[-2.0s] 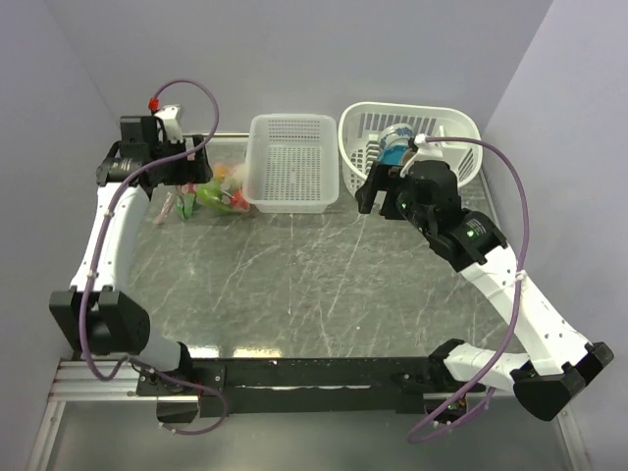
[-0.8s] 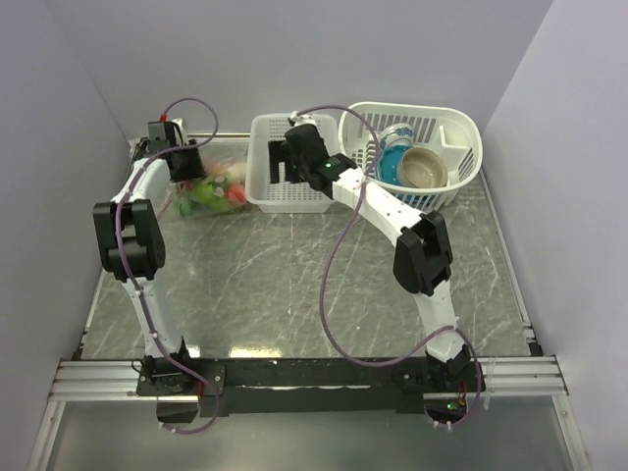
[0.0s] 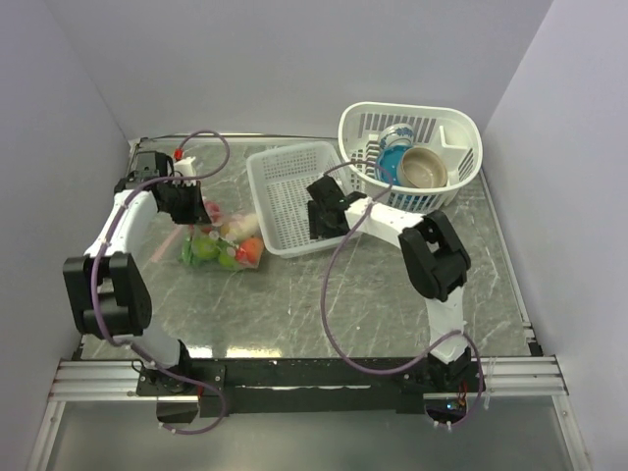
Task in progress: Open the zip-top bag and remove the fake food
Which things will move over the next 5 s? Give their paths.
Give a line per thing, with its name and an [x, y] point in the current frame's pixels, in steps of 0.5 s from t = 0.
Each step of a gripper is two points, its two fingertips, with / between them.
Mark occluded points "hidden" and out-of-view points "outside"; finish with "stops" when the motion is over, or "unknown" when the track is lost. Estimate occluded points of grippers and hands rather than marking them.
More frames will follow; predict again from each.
clear zip-top bag: [212, 239] [218, 268] [218, 272] [216, 264] [214, 251] [210, 229] [224, 246] [231, 257] [230, 261] [224, 266] [224, 265]
white perforated rectangular basket: [303, 198] [323, 238] [327, 242] [328, 243] stops
red toy dragon fruit: [206, 220] [225, 242] [219, 245] [218, 241] [217, 233] [219, 219] [238, 244] [244, 257] [242, 261] stops
long green toy pepper: [187, 249] [184, 265] [190, 269] [190, 259] [189, 243] [188, 222] [202, 246] [208, 259] stops
small green toy lime: [230, 258] [218, 291] [222, 296] [219, 287] [213, 273] [207, 254] [217, 277] [222, 288] stops
green toy apple: [205, 247] [203, 269] [202, 276] [198, 271] [192, 261] [187, 244] [203, 271] [208, 285] [205, 287] stops
toy orange: [229, 232] [234, 266] [241, 268] [243, 263] [242, 255] [240, 241] hidden hidden hidden hidden hidden
red-orange toy mango: [249, 251] [239, 298] [238, 313] [230, 310] [220, 301] [207, 283] [209, 295] [211, 302] stops
white toy radish: [243, 227] [253, 271] [254, 282] [250, 281] [244, 276] [237, 263] [247, 278] [251, 286] stops
robot's left gripper: [212, 223]/[212, 223] [218, 241]/[221, 242] [174, 225]/[200, 228] [175, 253]/[194, 254] [193, 254]/[193, 254] [185, 191]/[185, 191] [216, 206]/[216, 206] [215, 220]/[215, 220] [215, 232]/[215, 232] [243, 213]/[253, 230] [257, 233]/[257, 233]
robot's right gripper: [315, 238]/[334, 236] [346, 273]/[365, 273] [332, 257]/[360, 257] [329, 258]/[358, 257] [330, 256]/[359, 255] [326, 252]/[355, 251] [295, 233]/[321, 219] [270, 243]/[287, 220] [261, 221]/[262, 219] [260, 228]/[260, 226] [261, 229]/[261, 228]

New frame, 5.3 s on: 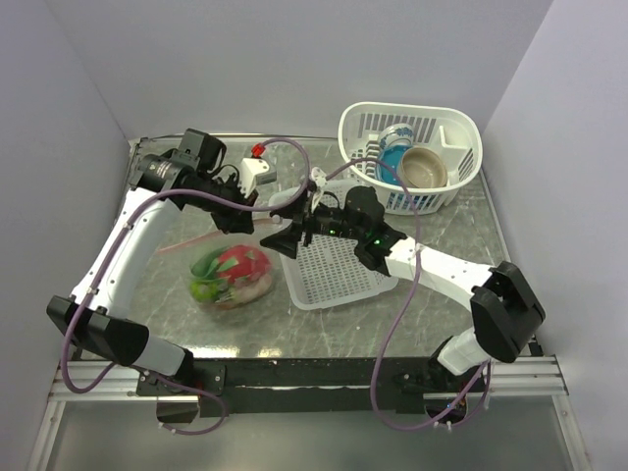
clear zip-top bag: [224, 264] [225, 264] [224, 269] [224, 273] [224, 274] [226, 273] [226, 274] [229, 270] [235, 259] [216, 246] [173, 241]
red toy dragon fruit: [238, 264] [244, 263] [243, 269] [243, 273] [244, 273] [244, 274] [244, 274] [248, 270] [254, 264] [232, 257] [173, 241]
long green toy pepper: [207, 262] [212, 263] [210, 269] [209, 273] [212, 271] [214, 271] [214, 271] [217, 267] [223, 258] [203, 251] [155, 236]
small green toy lime: [218, 288] [228, 291] [227, 296] [226, 299] [226, 299] [227, 299] [227, 299] [230, 296] [234, 288] [213, 279] [148, 250]
green toy apple: [203, 289] [212, 290] [211, 297] [211, 300] [213, 299] [214, 300] [214, 300] [216, 295] [220, 285] [199, 278] [134, 247]
red-orange toy mango: [214, 302] hidden hidden hidden hidden hidden hidden hidden [241, 296] [217, 296] [134, 253]
white toy radish: [251, 289] [261, 288] [260, 292] [260, 295] [261, 295] [261, 295] [261, 295] [263, 293] [267, 291] [245, 287] [165, 261]
robot's left gripper: [254, 232]/[254, 232] [247, 229]/[247, 229] [246, 238]/[246, 238] [245, 239]/[245, 239] [251, 211]/[261, 231] [268, 217]/[272, 225] [268, 225]/[270, 229] [267, 227]/[267, 227] [209, 232]/[209, 232] [156, 233]/[157, 234] [125, 178]/[125, 178]
robot's right gripper: [261, 241]/[269, 215] [266, 246]/[273, 217] [257, 240]/[263, 212] [256, 229]/[256, 229] [257, 234]/[257, 234] [257, 235]/[257, 235] [257, 234]/[257, 234] [259, 233]/[259, 233] [273, 219]/[273, 219] [271, 217]/[271, 216] [255, 195]/[264, 174]

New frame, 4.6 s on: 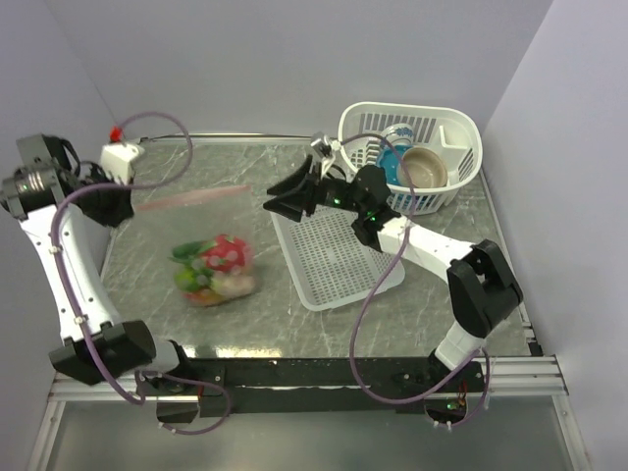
clear zip-top bag: [204, 243] [161, 239] [182, 273] [189, 304] [191, 317] [191, 317] [191, 316] [189, 313] [186, 309] [186, 304] [186, 303]
red toy dragon fruit: [219, 254] [155, 236] [195, 267] [198, 292] [198, 302] [198, 302] [200, 302] [205, 299] [207, 297] [206, 294] [205, 287]
long green toy pepper: [190, 249] [141, 231] [179, 276] [175, 301] [173, 311] [172, 309] [174, 307] [181, 302] [185, 298] [185, 294] [186, 288]
small green toy lime: [201, 276] [127, 240] [161, 280] [179, 320] [186, 338] [186, 338] [189, 338] [192, 335] [193, 334] stops
green toy apple: [187, 278] [114, 235] [153, 262] [155, 306] [155, 326] [157, 326] [159, 326] [164, 321] [167, 316] stops
toy orange: hidden hidden hidden [154, 288] [152, 288] [150, 290] [153, 288] [159, 284] [164, 284] stops
red-orange toy mango: [204, 295] [107, 236] [130, 269] [136, 301] [138, 314] [140, 313] [143, 312] [146, 307] [147, 302] stops
white toy radish: [233, 285] [138, 252] hidden hidden hidden hidden hidden hidden [172, 268] [174, 265] [177, 261]
brown toy kiwi: hidden hidden hidden [133, 290] [133, 292] [133, 292] hidden [144, 281] [152, 273] [158, 266] hidden
robot's left gripper: [133, 213]/[134, 213] [148, 214]/[148, 214] [170, 227]/[188, 240] [157, 233]/[175, 242] [122, 280]/[136, 285] [114, 304]/[139, 309] [129, 308]/[143, 310] [138, 281]/[138, 281] [157, 272]/[157, 272] [146, 284]/[146, 284] [157, 285]/[157, 285]
robot's right gripper: [263, 205]/[266, 192] [258, 200]/[268, 179] [249, 230]/[261, 213] [255, 267]/[267, 253] [254, 325]/[262, 302] [252, 334]/[262, 311] [246, 330]/[257, 308] [249, 332]/[261, 309] [249, 338]/[263, 314] [233, 332]/[248, 307] [203, 319]/[221, 292]

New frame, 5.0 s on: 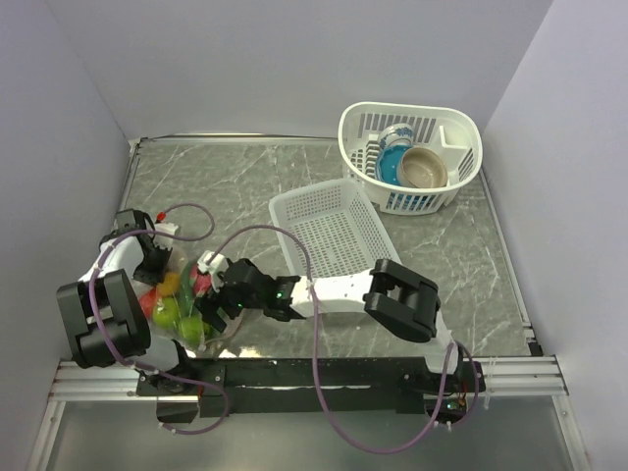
clear zip-top bag: [186, 303] [187, 303] [187, 303] [192, 302] [193, 299] [209, 296] stops
red toy dragon fruit: [205, 287] [204, 283] [205, 283] [224, 293] [259, 293] [330, 229] [326, 231] [308, 247] stops
long green toy pepper: [185, 288] [187, 288] [188, 287] [201, 292] [213, 286] [239, 282] [245, 283] stops
small green toy lime: [193, 330] [197, 330] [198, 330] [204, 326] [211, 314] [216, 313] stops
green toy apple: [166, 312] [171, 315] [173, 316] [178, 316] [184, 309] [189, 305] [191, 306] stops
toy orange: [169, 284] [172, 286] [174, 287] [180, 287] [186, 282] [205, 284] [211, 286] stops
red-orange toy mango: [150, 301] [154, 303] [155, 304] [158, 304] [161, 299] [175, 287] [180, 286] stops
white toy radish: [177, 261] [177, 262] [177, 263] [185, 265] [188, 260] [204, 257] [208, 258] stops
brown toy kiwi: hidden hidden hidden hidden [170, 270] [177, 258] [182, 259] [186, 264] stops
robot's left gripper: [157, 285]/[157, 285] [161, 287]/[161, 287] [162, 288]/[162, 288] [164, 289]/[164, 289] [163, 282]/[163, 282] [169, 266]/[169, 266] [175, 269]/[175, 269] [174, 274]/[174, 274] stops
robot's right gripper: [203, 320]/[221, 292] [216, 320]/[234, 296] [222, 315]/[231, 303] [248, 318]/[248, 318] [287, 323]/[287, 323] [334, 252]/[334, 252] [319, 254]/[350, 243] [278, 295]/[305, 275] [252, 324]/[265, 308] [239, 307]/[257, 291] [252, 306]/[259, 300]

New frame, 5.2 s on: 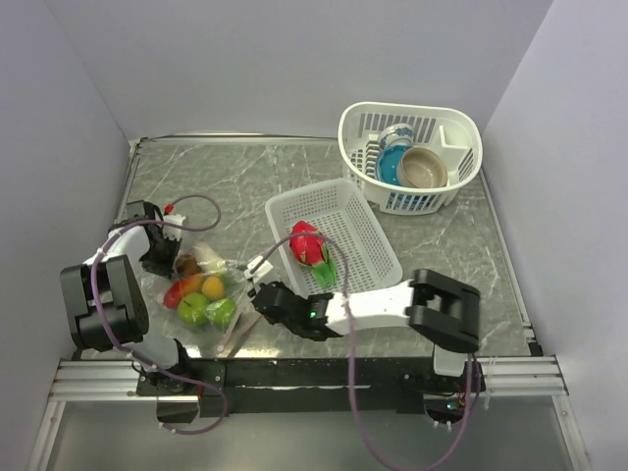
clear zip-top bag: [211, 295] [219, 256] [217, 259] [204, 262] [201, 265] [208, 264] [206, 261] [207, 261] [207, 261] [213, 264] [219, 267]
long green toy pepper: [249, 283] [295, 256] [350, 251] [353, 246] [347, 249] [345, 253] [350, 248] stops
small green toy lime: [221, 311] [239, 270] [244, 270] [225, 269] [223, 271] [226, 273] [222, 272] [222, 272] [222, 272] hidden hidden
green toy apple: [194, 309] [211, 272] [215, 275] [200, 279] [196, 279] [198, 275] [194, 271] [194, 271] [194, 273] [202, 278] [210, 281]
toy orange: [213, 287] [225, 251] [228, 253] [208, 255] [208, 256] [216, 254] [213, 252] [214, 252] [213, 253] hidden [225, 262]
red-orange toy mango: [182, 289] [194, 261] [194, 264] [178, 270] [177, 267] [185, 257] [185, 252] [187, 251] [188, 251] [197, 257] [203, 259]
white toy radish: [209, 259] [207, 230] [211, 237] [197, 239] [198, 240] [208, 236] [209, 233] [211, 233] [211, 233] hidden [222, 234]
brown toy kiwi: [187, 266] [181, 242] [183, 249] [179, 254] [177, 255] hidden hidden hidden hidden hidden [199, 237]
robot's left gripper: [171, 276]/[171, 276] [173, 243]/[173, 243] [175, 252]/[175, 252] [156, 277]/[156, 277] [152, 259]/[152, 259] [167, 256]/[167, 256] [166, 245]/[166, 245] [169, 245]/[169, 245] [171, 245]/[171, 245] [186, 248]/[186, 248] [178, 223]/[178, 223]
robot's right gripper: [262, 303]/[270, 296] [310, 285]/[320, 280] [327, 264]/[362, 257] [272, 281]/[301, 265] [239, 275]/[263, 257] [243, 282]/[263, 264] [252, 286]/[271, 269] [227, 281]/[250, 259] [214, 280]/[237, 257] [214, 291]/[235, 268] [234, 292]/[251, 274]

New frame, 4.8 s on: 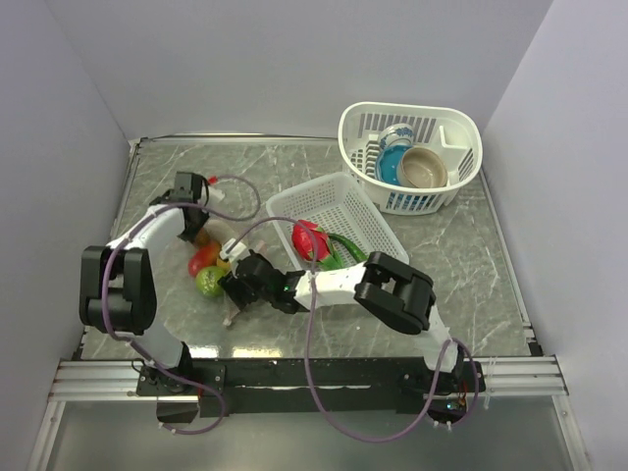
clear zip-top bag: [221, 267] [214, 266] [234, 276] [228, 276] [227, 276] [225, 276] [224, 277] [226, 280] [215, 272] stops
small green toy lime: hidden [261, 282] [322, 263] [330, 283] stops
toy orange: [226, 262] [223, 261] [239, 271] [234, 270] [233, 269] hidden hidden hidden [249, 274] [251, 321] [250, 343]
red-orange toy mango: [204, 258] [200, 260] [211, 269] [208, 266] [208, 266] [207, 266] [208, 266] [213, 270] [206, 263] stops
white toy radish: [222, 234] [222, 236] [237, 248] [237, 247] [236, 246] [236, 246] [239, 247] [246, 249] [232, 241] [227, 238] [227, 238]
brown toy kiwi: [200, 237] [196, 237] [211, 250] [213, 249] [213, 249] hidden hidden hidden [210, 244] stops
robot's left gripper: [183, 237]/[183, 237] [172, 232]/[172, 232] [186, 248]/[186, 248] [189, 244]/[189, 244] [190, 243]/[190, 243] [201, 253]/[201, 253] [206, 253]/[206, 253] [209, 259]/[209, 259] [187, 250]/[187, 250] stops
robot's right gripper: [231, 294]/[248, 276] [247, 293]/[266, 275] [306, 237]/[338, 230] [260, 288]/[288, 266] [238, 300]/[260, 278] [223, 291]/[247, 268] [221, 291]/[245, 269] [233, 294]/[250, 278] [245, 288]/[264, 272] [295, 251]/[316, 241] [250, 332]/[265, 299]

